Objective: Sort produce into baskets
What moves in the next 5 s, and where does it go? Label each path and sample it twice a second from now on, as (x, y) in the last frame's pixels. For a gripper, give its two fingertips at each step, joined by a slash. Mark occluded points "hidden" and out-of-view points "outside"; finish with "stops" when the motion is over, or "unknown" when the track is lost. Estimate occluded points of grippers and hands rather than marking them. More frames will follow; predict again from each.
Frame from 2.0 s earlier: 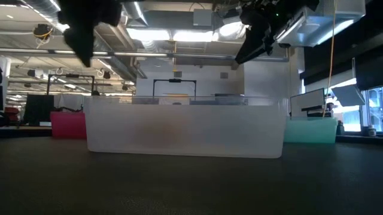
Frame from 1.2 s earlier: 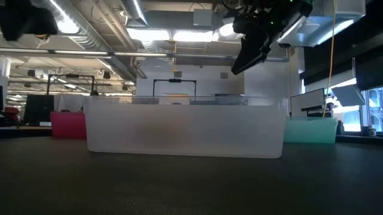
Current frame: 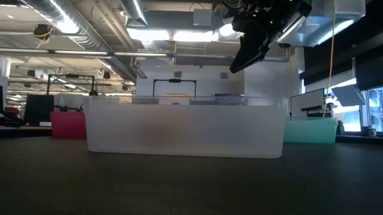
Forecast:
yellow lemon: hidden hidden hidden (103, 51) (142, 71) (150, 97) (150, 116) (149, 130) stops
left gripper: outside outside outside (101, 48)/(111, 45) (142, 72)/(147, 66) (149, 101)/(153, 95) (148, 91)/(153, 88) (136, 72)/(139, 70) (78, 54)/(82, 50) (57, 63)/(65, 62) (35, 73)/(48, 74)

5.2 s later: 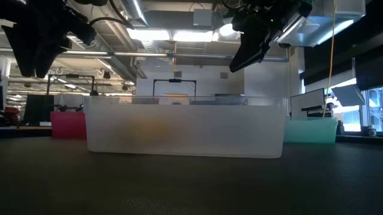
small dark red fruit: hidden hidden hidden hidden hidden hidden hidden (28, 99) (84, 79) (130, 62) (174, 45)
left gripper: (26, 76)/(41, 78) (18, 78)/(27, 80) (9, 79)/(14, 81) (0, 91)/(4, 92) (0, 101)/(1, 100) (0, 105)/(4, 103) (0, 105)/(10, 103) (21, 98)/(35, 95) (74, 79)/(89, 76) (121, 60)/(133, 58) (166, 41)/(169, 43)
right gripper: (229, 69)/(233, 73) (229, 69)/(233, 73) (229, 69)/(233, 73) (229, 69)/(233, 73) (229, 69)/(233, 73) (231, 69)/(234, 73) (234, 70)/(236, 74) (236, 68)/(238, 72) (237, 63)/(239, 68) (228, 53)/(230, 58) (203, 45)/(204, 54)

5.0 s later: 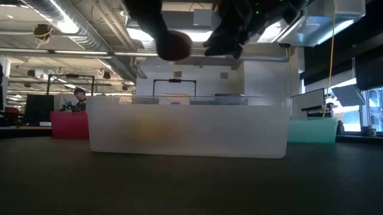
small dark red fruit: (174, 45) (178, 47) (180, 48) (177, 48) (178, 47) (179, 47) (181, 46) (184, 46) (183, 44) (181, 36) (196, 46)
left gripper: (166, 41)/(169, 43) (171, 43)/(174, 45) (175, 45)/(177, 46) (181, 47)/(174, 48) (183, 45)/(175, 47) (183, 44)/(176, 46) (185, 44)/(178, 45) (187, 44)/(181, 45) (187, 42)/(180, 44) (182, 31)/(177, 33) (160, 38)/(162, 28)
right gripper: (203, 45)/(204, 54) (195, 26)/(196, 35) (193, 39)/(194, 48) (191, 56)/(193, 63) (193, 47)/(194, 56) (191, 38)/(194, 50) (187, 35)/(192, 50) (186, 34)/(191, 50) (185, 32)/(191, 48) (181, 25)/(188, 41) (198, 39)/(199, 49)

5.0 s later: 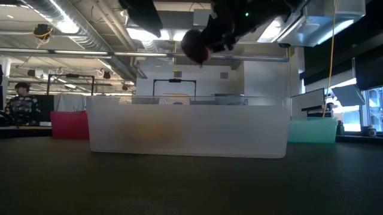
small dark red fruit: (196, 46) (236, 56) (247, 86) (252, 99) (255, 102) hidden hidden hidden hidden hidden hidden
left gripper: (160, 38)/(162, 28) (157, 60)/(160, 57) (158, 68)/(161, 65) (161, 67)/(163, 65) (162, 66)/(165, 64) (163, 65)/(167, 63) (164, 64)/(168, 62) (165, 64)/(169, 61) (165, 64)/(169, 61) (165, 64)/(169, 61) (161, 66)/(164, 63)
right gripper: (198, 39)/(199, 49) (237, 51)/(237, 59) (249, 81)/(246, 88) (254, 94)/(251, 102) (254, 98)/(252, 105) (251, 100)/(251, 108) (247, 101)/(249, 110) (245, 102)/(248, 112) (244, 101)/(248, 113) (244, 101)/(249, 114) (241, 92)/(248, 103)

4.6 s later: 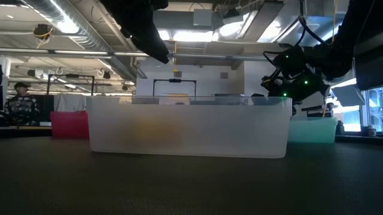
left gripper: (165, 64)/(169, 61) (160, 66)/(163, 63) (154, 68)/(157, 65) outside outside outside outside outside outside outside outside
right gripper: (244, 101)/(249, 114) (240, 90)/(248, 101) (236, 79)/(248, 87) (236, 72)/(244, 82) (236, 64)/(241, 77) (236, 62)/(240, 75) (235, 67)/(242, 78) (239, 77)/(244, 85) stops

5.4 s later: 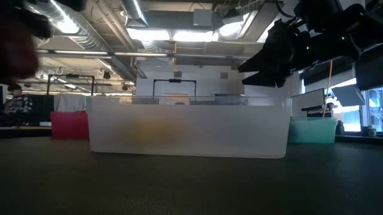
large red fruit: (8, 51) (133, 45) (187, 52) (207, 58) (205, 62) (200, 65) (195, 66) (193, 123) stops
left gripper: (0, 25)/(24, 42) (133, 21)/(117, 42) (187, 32)/(167, 47) (207, 41)/(189, 54) (210, 45)/(192, 56) (211, 47)/(192, 56) (214, 45)/(191, 55) (206, 58)/(199, 66) (184, 55)/(186, 74) (151, 77)/(154, 80) (138, 88)/(143, 85)
right gripper: (238, 69)/(242, 82) (236, 50)/(235, 68) (230, 40)/(234, 44) (223, 43)/(226, 47) (218, 52)/(222, 56) (215, 62)/(218, 65) (211, 77)/(214, 80) (211, 81)/(212, 84) (204, 72)/(204, 79) (196, 79)/(214, 81) (186, 93)/(212, 99)

